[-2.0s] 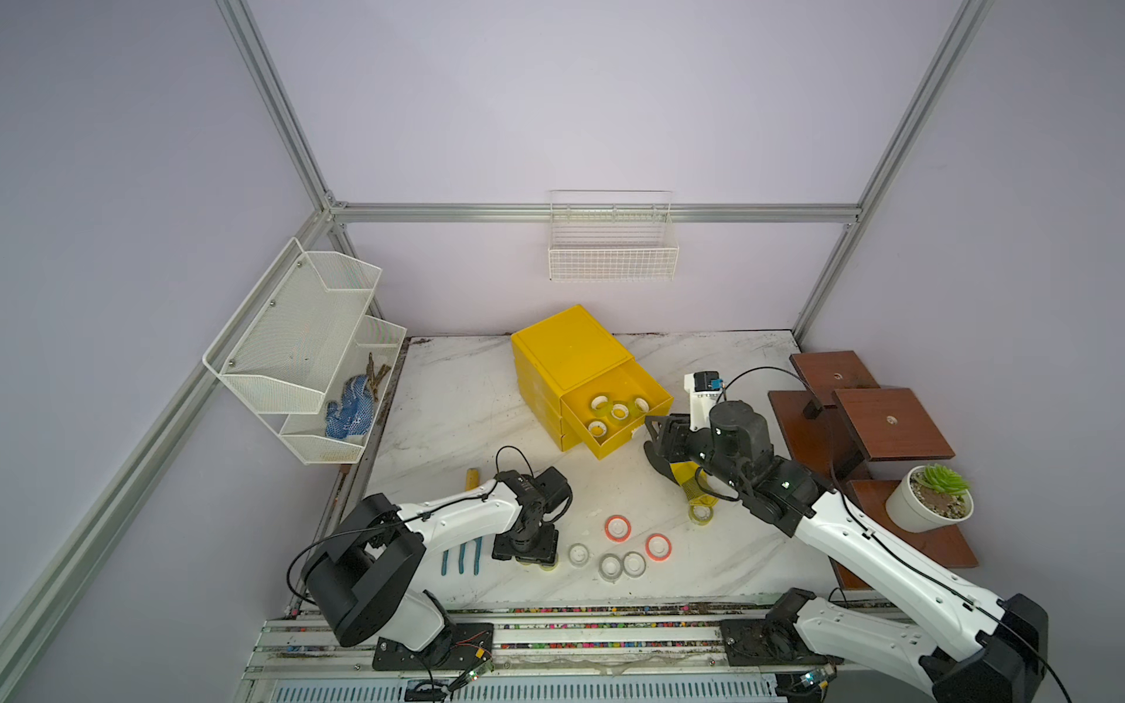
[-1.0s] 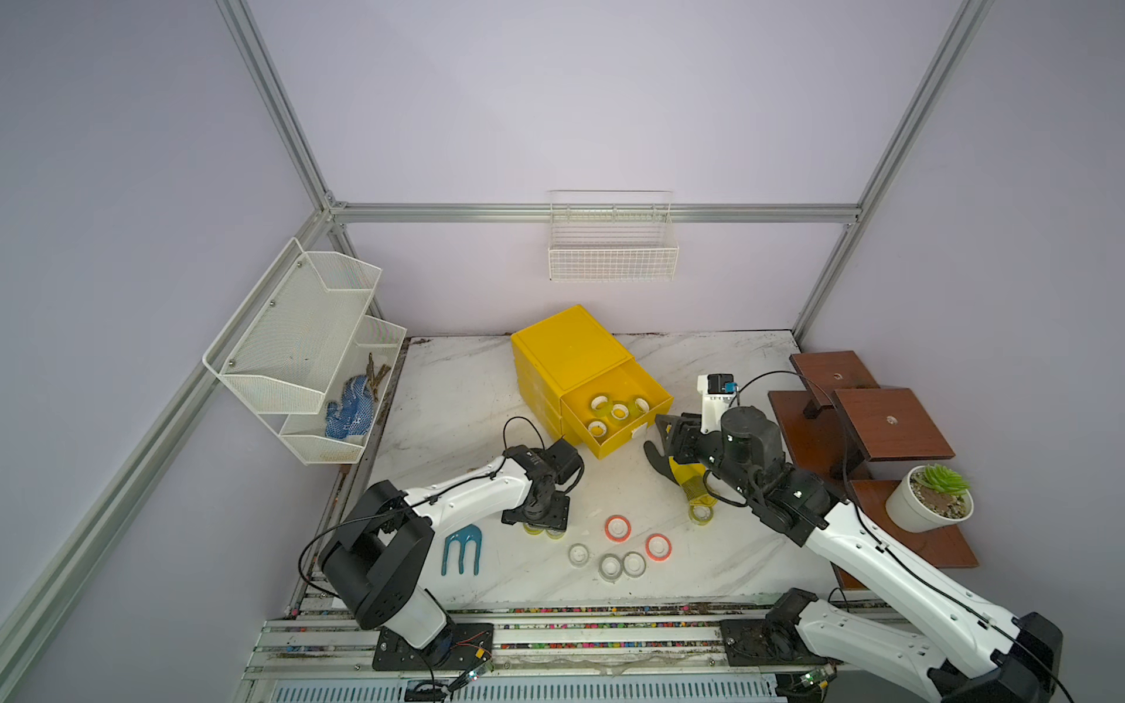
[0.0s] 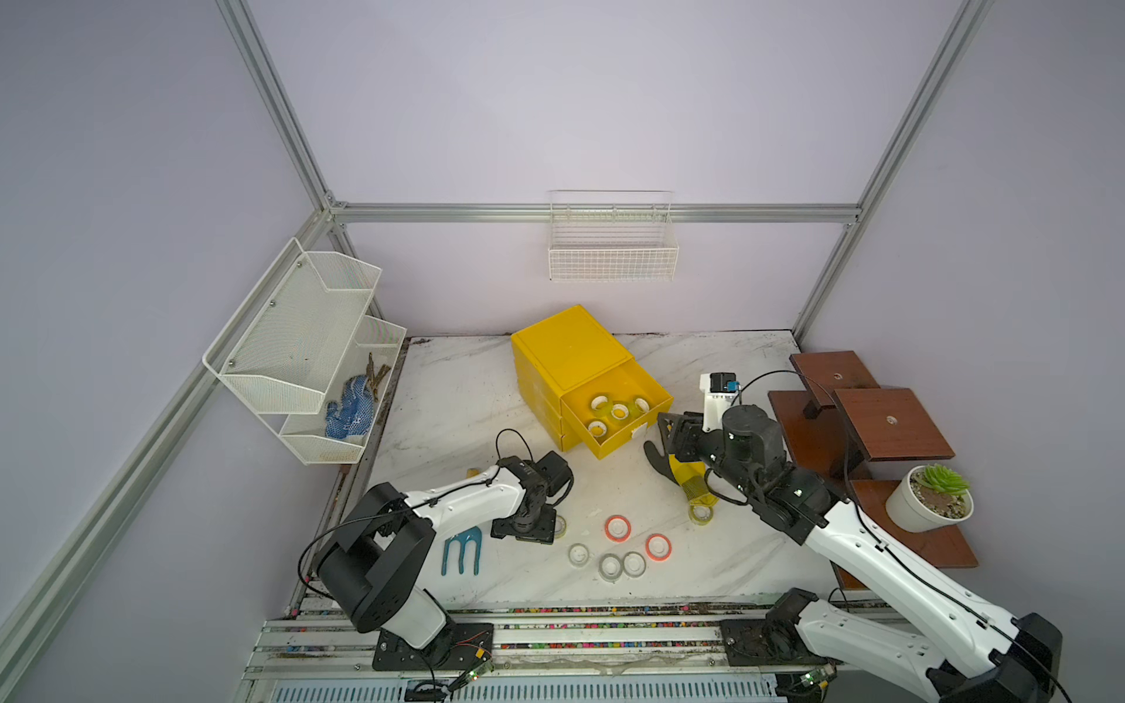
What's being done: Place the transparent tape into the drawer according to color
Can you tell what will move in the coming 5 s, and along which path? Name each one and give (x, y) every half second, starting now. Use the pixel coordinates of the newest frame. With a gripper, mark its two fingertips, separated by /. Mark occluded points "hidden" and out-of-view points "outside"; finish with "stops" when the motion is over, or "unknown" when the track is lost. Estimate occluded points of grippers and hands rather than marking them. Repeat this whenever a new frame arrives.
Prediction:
robot's left gripper: (507, 533)/(541, 536) (515, 521)/(543, 523) (519, 517)/(540, 519) (516, 449)/(539, 449) (604, 392)/(624, 395) (618, 390)/(653, 396) (593, 370)/(641, 380) (512, 437)/(561, 446) (501, 445)/(551, 451) (497, 454)/(546, 459) (498, 458)/(546, 461)
robot's right gripper: (659, 415)/(684, 415) (660, 414)/(685, 414) (661, 417)/(686, 418) (665, 419)/(690, 421) (687, 422)/(713, 426) (690, 431)/(717, 436) (673, 455)/(698, 459) (656, 492)/(681, 494) (683, 478)/(709, 483) (682, 475)/(709, 481) (681, 500)/(707, 505)

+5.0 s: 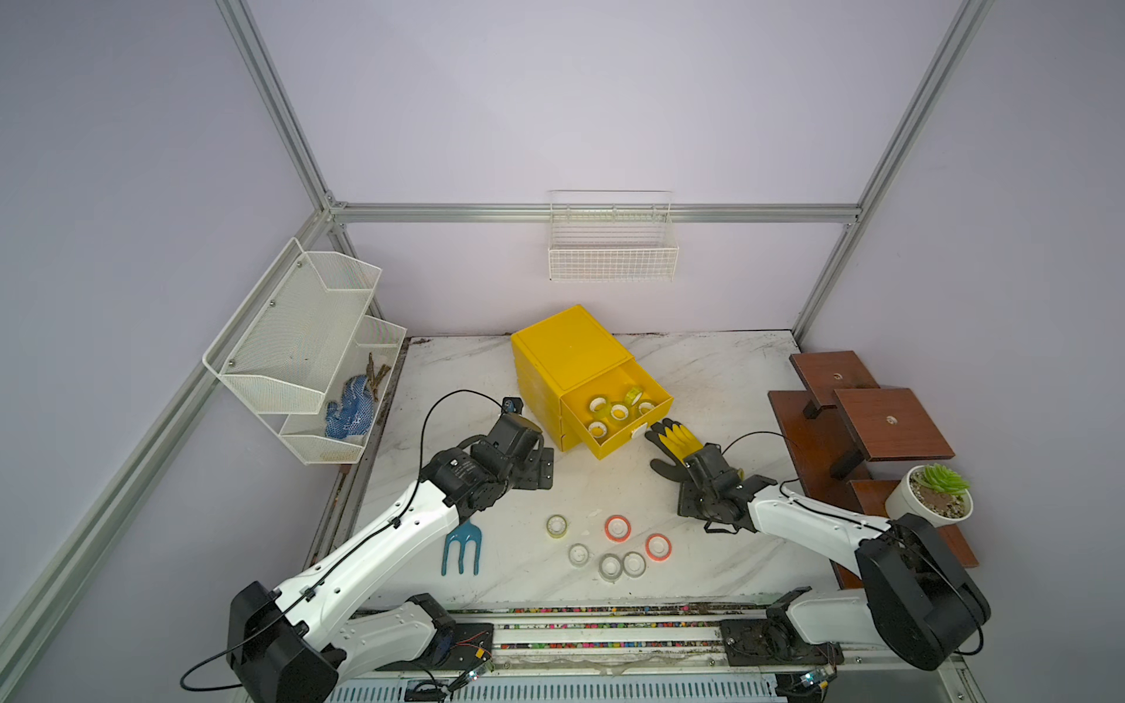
yellow tape roll: hidden hidden hidden (689, 422) (636, 394) (627, 383) stops
robot's left gripper: (498, 458)/(546, 461) (499, 459)/(548, 463) (502, 461)/(550, 463) (499, 468)/(547, 469) (501, 469)/(549, 470) (509, 479)/(555, 481) (517, 502)/(559, 506) (535, 521)/(572, 531) (538, 523)/(565, 532) (539, 519)/(559, 526) (541, 427)/(566, 433)
robot's right gripper: (681, 500)/(707, 505) (691, 498)/(709, 502) (692, 482)/(701, 484) (681, 403)/(688, 403) (612, 385)/(619, 384) (608, 375)/(629, 374) (643, 374)/(664, 373) (649, 398)/(671, 398) (657, 395)/(679, 394) (661, 395)/(683, 395) (668, 398)/(691, 399)

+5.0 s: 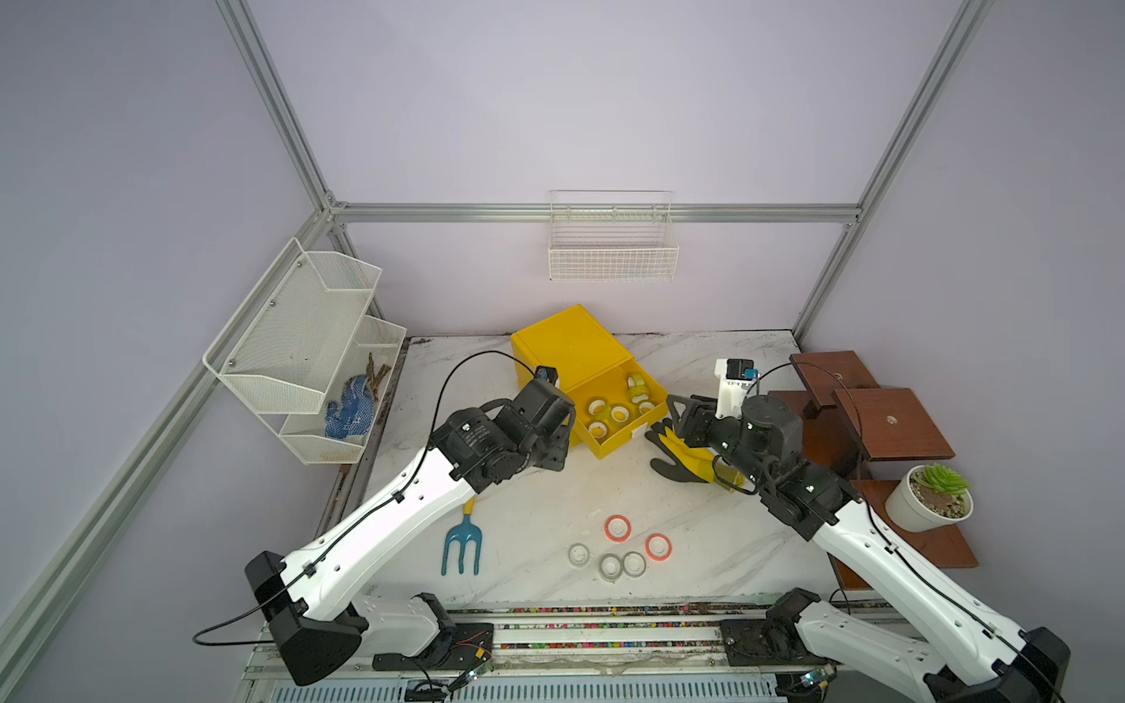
yellow top drawer: (617, 408) (617, 408) (617, 408) (606, 397) (594, 385) (589, 379) stops
robot's left gripper: (538, 435)/(562, 440) (588, 408)/(610, 415) (570, 393)/(615, 402) (496, 381)/(544, 376) (499, 393)/(544, 388) stops
robot's right gripper: (668, 398)/(690, 399) (673, 407)/(696, 408) (659, 421)/(677, 422) (631, 410)/(647, 411) (603, 382)/(617, 383) (608, 390)/(624, 393) (601, 408)/(611, 419) (594, 408)/(601, 422) (593, 403)/(598, 415) stops

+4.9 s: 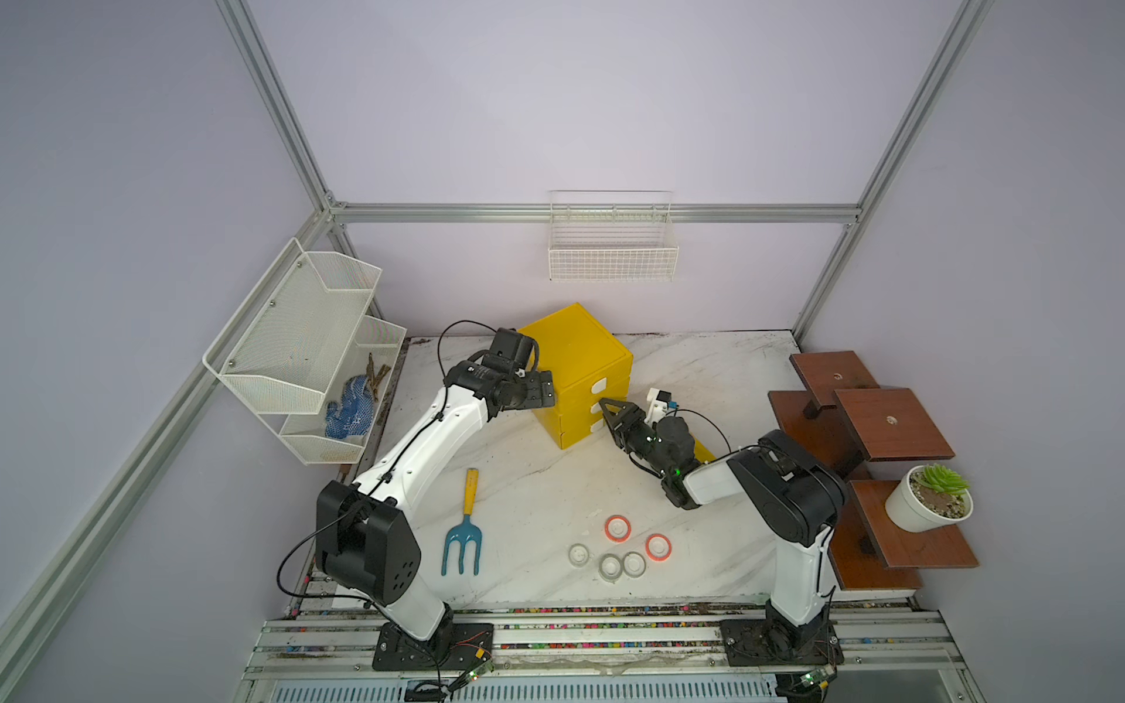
yellow middle drawer: (587, 401) (587, 401) (587, 401) (593, 406) (606, 418) stops
robot's left gripper: (503, 395)/(548, 391) (503, 396)/(548, 391) (504, 397)/(549, 392) (505, 398)/(550, 394) (506, 399)/(550, 394) (506, 399)/(550, 395) (506, 396)/(550, 391) (493, 418)/(539, 411) (492, 460)/(537, 454) stops
robot's right gripper: (601, 401)/(604, 413) (598, 401)/(601, 414) (597, 399)/(599, 409) (604, 407)/(605, 415) (625, 432)/(625, 441) (630, 438)/(630, 447) (636, 432)/(637, 444) (649, 444)/(664, 452) (653, 538)/(678, 537) (645, 551)/(673, 544) (646, 551)/(669, 543)

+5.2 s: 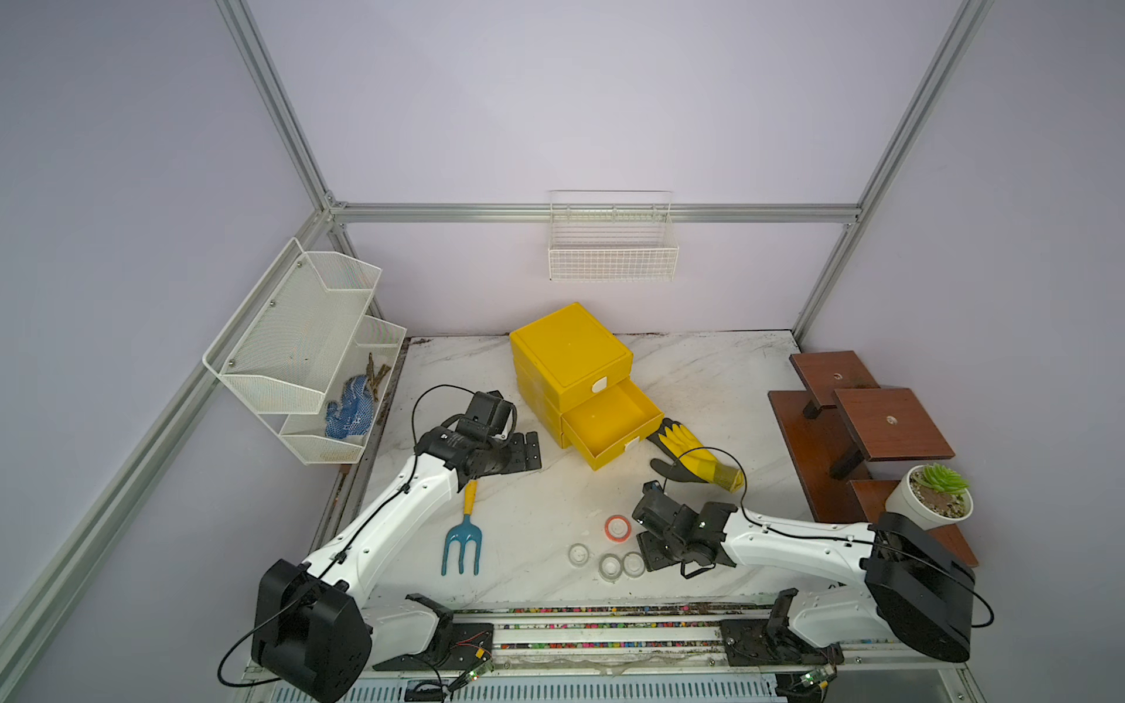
red tape roll: hidden hidden hidden (603, 404) hidden hidden (610, 429) (610, 429) (610, 429) (610, 429) hidden
robot's left gripper: (494, 460)/(539, 453) (495, 461)/(539, 453) (499, 463)/(543, 456) (509, 473)/(553, 469) (518, 479)/(562, 478) (533, 486)/(577, 491) (587, 507)/(622, 526) (597, 513)/(628, 539) (605, 522)/(626, 542) (605, 517)/(621, 533) (614, 473)/(639, 494)
robot's right gripper: (643, 552)/(670, 543) (644, 550)/(669, 542) (639, 526)/(663, 520) (596, 397)/(619, 395) (598, 399)/(623, 398) (614, 396)/(643, 397) (667, 433)/(696, 439) (680, 441)/(710, 449) (690, 438)/(721, 447) stops

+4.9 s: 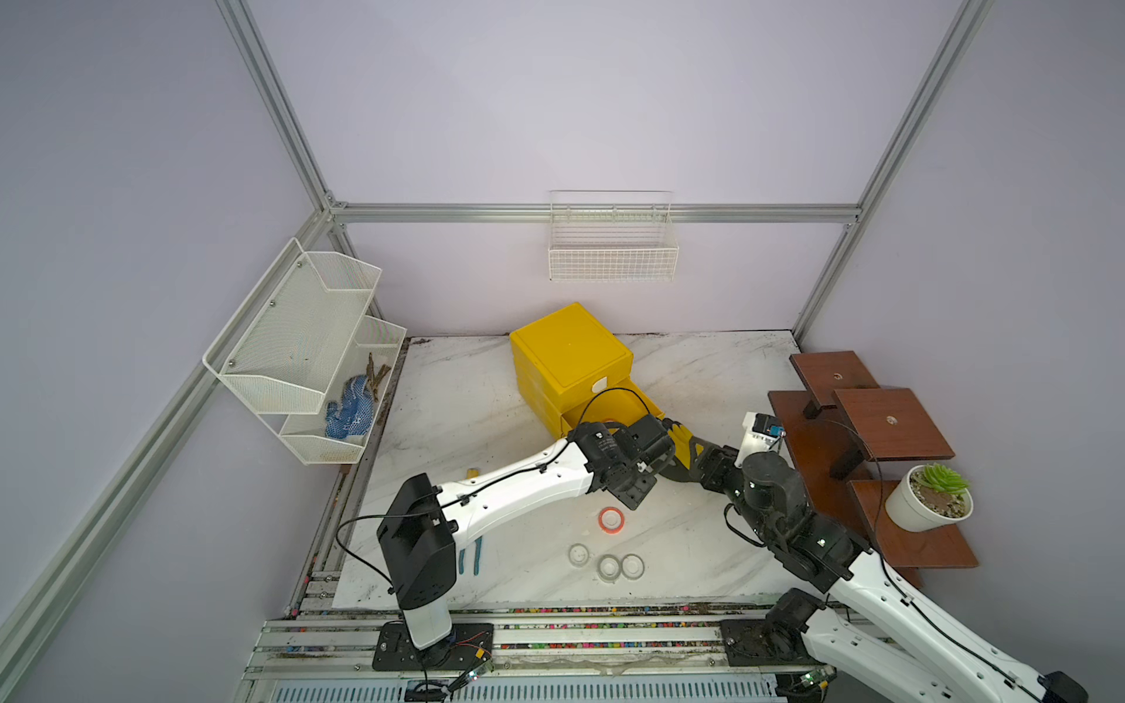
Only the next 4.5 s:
robot's left gripper: (617, 472)/(640, 491) (599, 507)/(626, 532) (599, 510)/(625, 533) (601, 514)/(624, 533) (600, 517)/(619, 534) (607, 509)/(625, 525) (615, 503)/(633, 520) (622, 483)/(642, 500) (604, 424)/(626, 439) (592, 416)/(615, 429)

